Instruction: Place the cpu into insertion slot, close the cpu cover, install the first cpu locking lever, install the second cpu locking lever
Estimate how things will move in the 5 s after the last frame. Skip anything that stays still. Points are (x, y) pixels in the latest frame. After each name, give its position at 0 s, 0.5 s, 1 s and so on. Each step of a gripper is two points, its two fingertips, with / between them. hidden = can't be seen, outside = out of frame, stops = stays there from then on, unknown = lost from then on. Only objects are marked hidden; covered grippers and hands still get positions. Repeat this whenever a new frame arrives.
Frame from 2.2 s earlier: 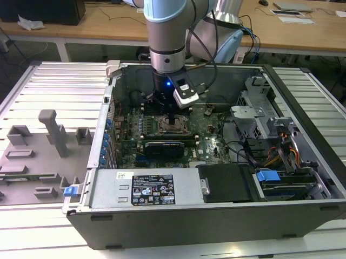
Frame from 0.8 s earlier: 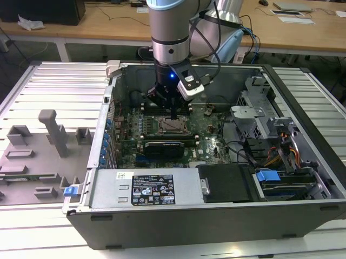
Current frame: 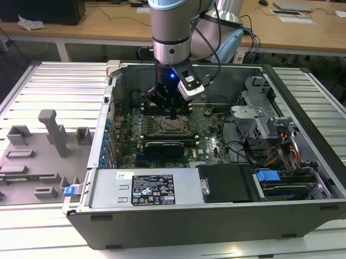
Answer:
gripper: (174, 118)/(174, 118) (174, 118)/(173, 118) (173, 118)/(173, 118) (174, 117)/(173, 117) (174, 116)/(174, 116) (174, 117)/(174, 117) (174, 121)/(174, 121) (175, 124)/(175, 124) (172, 126)/(172, 126) (170, 126)/(170, 126) (169, 125)/(169, 125)

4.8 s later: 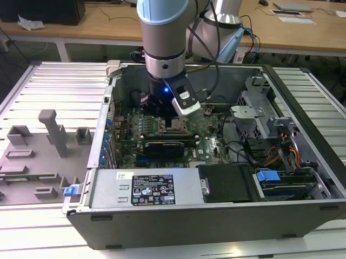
gripper: (169, 125)/(169, 125) (169, 126)/(169, 126) (168, 127)/(168, 127) (165, 128)/(165, 128) (162, 129)/(162, 129) (160, 130)/(160, 130) (160, 132)/(160, 132) stops

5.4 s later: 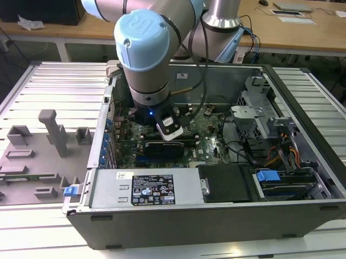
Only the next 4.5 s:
gripper: (158, 131)/(158, 131) (159, 131)/(159, 131) (166, 132)/(166, 132) (170, 133)/(170, 133) (171, 132)/(171, 132) (172, 129)/(172, 129) (175, 127)/(174, 127) (174, 124)/(174, 124) (174, 121)/(174, 121) (174, 121)/(174, 121)

